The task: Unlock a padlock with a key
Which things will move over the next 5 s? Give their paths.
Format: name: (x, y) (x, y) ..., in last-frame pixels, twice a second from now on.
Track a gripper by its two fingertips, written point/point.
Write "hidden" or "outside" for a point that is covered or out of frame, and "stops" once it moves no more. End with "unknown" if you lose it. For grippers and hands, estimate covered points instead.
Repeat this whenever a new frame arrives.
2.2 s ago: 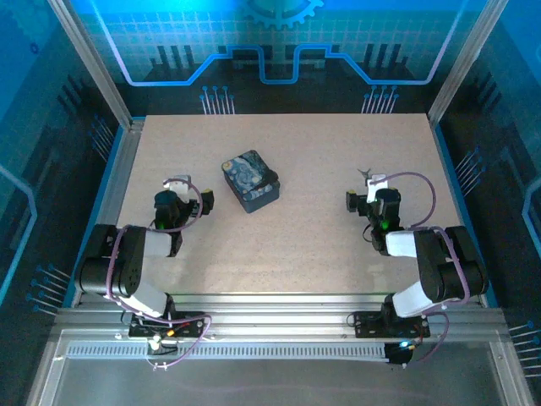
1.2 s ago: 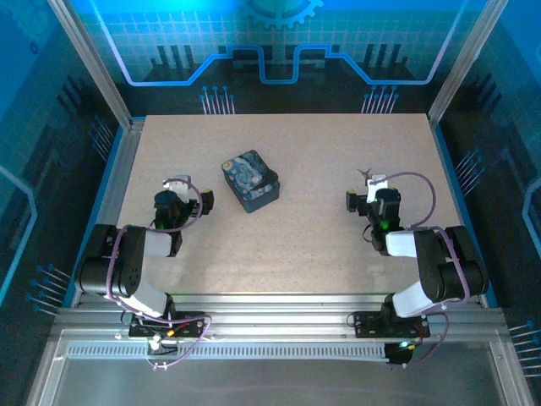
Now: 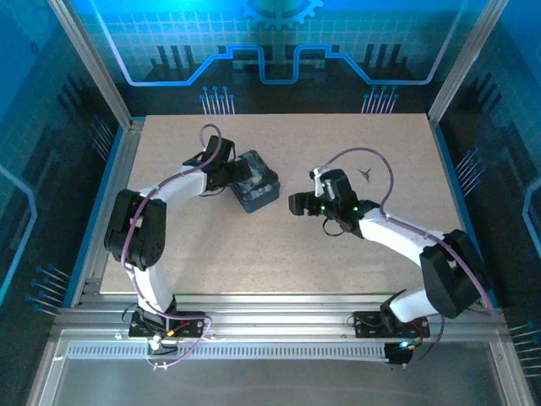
blue patterned tin box: (250, 181) (252, 181) (253, 184) (246, 195) stops
small black padlock: (272, 178) hidden hidden hidden (270, 207) (270, 207) (270, 207) (270, 207) hidden hidden hidden
small silver keys on a ring: (365, 174) (365, 174) (365, 174) (365, 174) hidden hidden hidden hidden (333, 217) (323, 233) (324, 234)
robot's left gripper: (221, 175)/(244, 169) (231, 178)/(245, 175) (231, 177)/(245, 174) (228, 176)/(243, 174) (204, 158)/(233, 158) (197, 152)/(223, 150) (199, 153)/(225, 152) (223, 171)/(239, 172) (264, 208)/(279, 209) (260, 209)/(277, 210) (256, 213)/(273, 214)
robot's right gripper: (294, 197)/(319, 194) (268, 168)/(290, 166) (259, 187)/(276, 186) (246, 210)/(265, 210) (336, 165)/(356, 172) (357, 169)/(372, 174) (367, 176)/(373, 178) (362, 183)/(362, 183) (326, 212)/(327, 212) (332, 233)/(338, 234) (323, 226)/(335, 227)

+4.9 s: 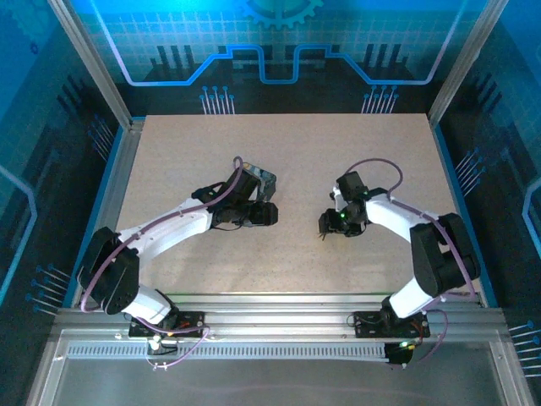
small silver keys on a ring: (324, 234) (325, 233) (315, 231) (311, 230) (308, 230) (305, 229) (303, 230) stops
robot's left gripper: (256, 213)/(273, 214) (252, 214)/(270, 215) (263, 219)/(280, 220) (284, 229)/(294, 228) (290, 227)/(298, 225) (292, 226)/(298, 225) (296, 222)/(300, 221) (289, 227)/(295, 225) (289, 227)/(294, 225) (291, 229)/(296, 227) (294, 227)/(298, 225)
robot's right gripper: (324, 228)/(337, 230) (326, 227)/(331, 228) (319, 226)/(319, 226) (312, 227)/(312, 227) (309, 226)/(309, 226) (307, 225)/(307, 225) (303, 227)/(303, 227) stops

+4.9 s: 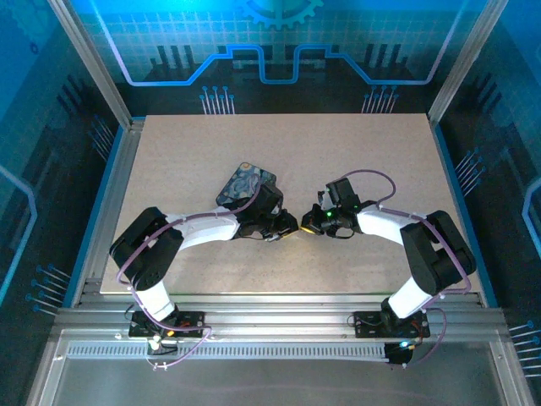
small silver keys on a ring: (300, 228) (298, 227) (295, 225) (293, 223) (295, 221) (293, 218) (292, 215) (287, 209) stops
robot's left gripper: (294, 227)/(297, 226) (293, 229)/(295, 228) (293, 226)/(293, 226) (287, 221)/(287, 221) (288, 217)/(288, 217) (290, 216)/(290, 216) (286, 212)/(286, 212) (285, 206)/(285, 206) (285, 206)/(285, 206) (287, 205)/(287, 205) (276, 208)/(285, 201)
robot's right gripper: (302, 225)/(302, 225) (301, 223)/(301, 223) (299, 223)/(303, 225) (307, 213)/(314, 215) (297, 214)/(302, 213) (295, 215)/(297, 214) (299, 211)/(305, 209) (293, 212)/(300, 202) (288, 211)/(295, 201) (290, 205)/(293, 200) (291, 209)/(291, 208)

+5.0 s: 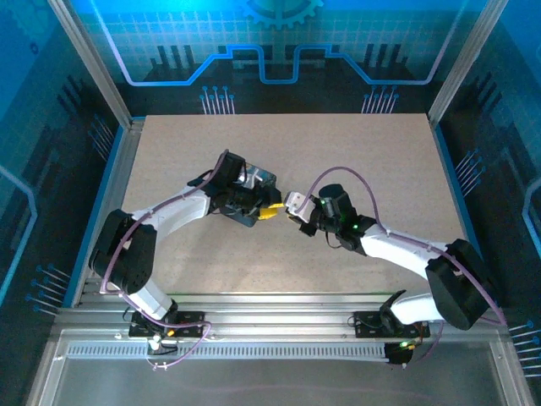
small silver keys on a ring: (287, 208) (287, 213) (283, 218) (282, 218) (281, 217) (280, 214) (280, 204) (280, 200) (275, 195) stops
robot's left gripper: (277, 208)/(285, 202) (260, 197)/(270, 199) (270, 199)/(276, 204) (278, 203)/(282, 207) (281, 205)/(283, 207) (283, 205)/(283, 205) (279, 192)/(279, 192) (279, 185)/(279, 185) (272, 184)/(272, 184) (272, 181)/(272, 181) (271, 179)/(272, 179)
robot's right gripper: (291, 208)/(291, 208) (286, 213)/(286, 213) (281, 221)/(281, 221) (281, 223)/(281, 223) (279, 221)/(279, 221) (281, 220)/(282, 219) (290, 209)/(293, 208) (284, 189)/(286, 191) (278, 188)/(280, 190) (275, 190)/(276, 192) (275, 190)/(275, 190)

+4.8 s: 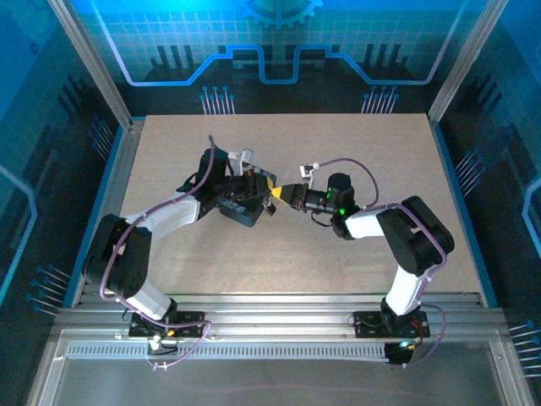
blue patterned tin box: (246, 195) (246, 195) (246, 195) (241, 186) (236, 182) (233, 181) (233, 181) (232, 180) (242, 182) (252, 189) (253, 198)
small black padlock: (270, 207) (270, 207) hidden (258, 204) hidden hidden hidden hidden hidden (259, 209) (260, 211)
small silver keys on a ring: (270, 195) (273, 196) (299, 201) (307, 206) (300, 210) (294, 213) (292, 214) (290, 213) (290, 217) (287, 220) (282, 221)
robot's left gripper: (272, 180)/(272, 180) (263, 182)/(270, 179) (264, 201)/(275, 200) (247, 206)/(259, 204) (226, 203)/(242, 199) (231, 205)/(248, 201) (234, 202)/(249, 197) (236, 200)/(248, 196) (243, 201)/(249, 199) (261, 208)/(265, 203) (265, 207)/(268, 201)
robot's right gripper: (275, 190)/(275, 190) (276, 194)/(276, 194) (307, 198)/(307, 198) (312, 206)/(312, 206) (304, 210)/(304, 210) (298, 210)/(298, 210) (296, 213)/(296, 213) (294, 211)/(294, 211) (295, 215)/(295, 215) (292, 214)/(292, 214) (286, 220)/(286, 220)

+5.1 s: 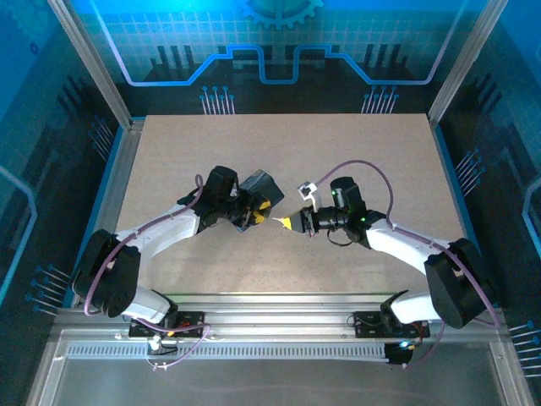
blue patterned tin box: (253, 200) (252, 200) (248, 201) (246, 201) (245, 202) (244, 202) stops
small black padlock: (260, 211) (260, 211) (258, 213) (255, 213) (254, 213) (253, 213) stops
small silver keys on a ring: (281, 222) (278, 216) (277, 215) (271, 217) (268, 214) (268, 214) (269, 216) (268, 216) stops
robot's left gripper: (265, 208)/(268, 202) (265, 208)/(268, 202) (263, 210)/(266, 204) (260, 209)/(262, 202) (257, 210)/(259, 203) (256, 209)/(258, 203) stops
robot's right gripper: (286, 219)/(286, 219) (283, 214)/(283, 214) (282, 212)/(282, 212) (275, 215)/(275, 215) (274, 212)/(274, 212) (275, 214)/(275, 214) (275, 215)/(275, 215) (274, 215)/(274, 215) (274, 216)/(274, 216) (270, 213)/(270, 213) (269, 213)/(269, 213)

